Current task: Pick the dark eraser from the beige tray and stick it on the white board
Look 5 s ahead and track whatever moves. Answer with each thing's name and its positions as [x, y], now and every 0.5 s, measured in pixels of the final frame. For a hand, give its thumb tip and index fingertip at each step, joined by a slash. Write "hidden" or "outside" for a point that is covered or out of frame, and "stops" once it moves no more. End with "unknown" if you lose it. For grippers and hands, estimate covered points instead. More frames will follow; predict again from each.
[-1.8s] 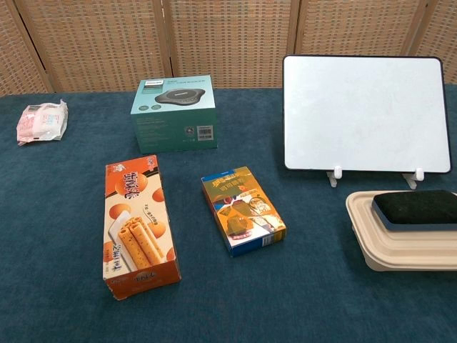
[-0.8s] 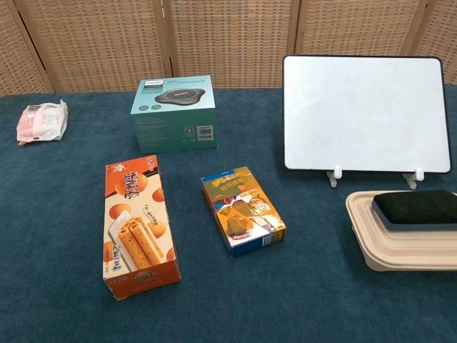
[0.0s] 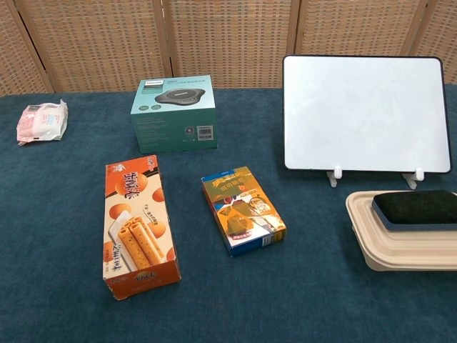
five-fingered robot hand: outside outside [456, 207]/[433, 146] [450, 223]/[408, 164] [441, 230]/[396, 177] [444, 228]/[400, 178] [446, 227]/[405, 180] [445, 224]/[408, 181] [446, 224]/[411, 184] [449, 224]/[418, 186] [449, 225]/[418, 188]

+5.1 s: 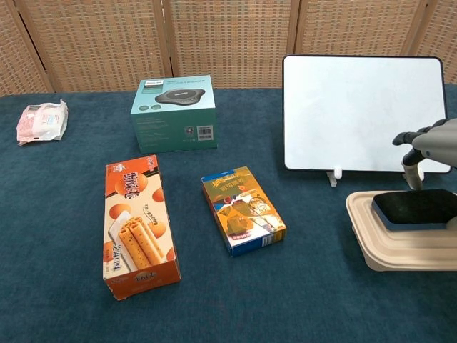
dark eraser with blue base: [418, 210] [421, 213] [420, 207] [415, 147] [406, 102] [404, 93] [399, 94] [388, 102] [379, 107] [374, 112] [372, 115]
five-fingered robot hand: [448, 225]/[418, 189] [452, 229]/[423, 192] [450, 225]/[424, 187] [438, 167]/[424, 128] [417, 126]/[418, 85] [410, 117]/[417, 78] [404, 117]/[413, 81] [393, 125]/[401, 90] [385, 129]/[392, 94] [381, 132]/[387, 99] [380, 134]/[385, 99]

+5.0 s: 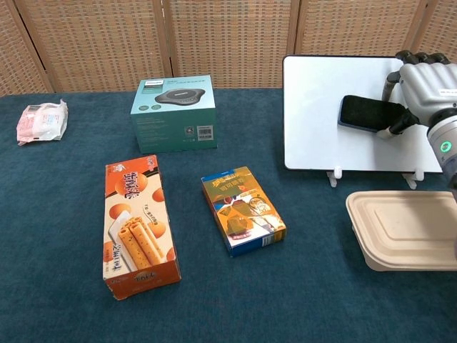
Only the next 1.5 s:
five-fingered robot hand: [379, 134]/[385, 101] [386, 137]/[390, 81] [397, 135]/[409, 61] outside

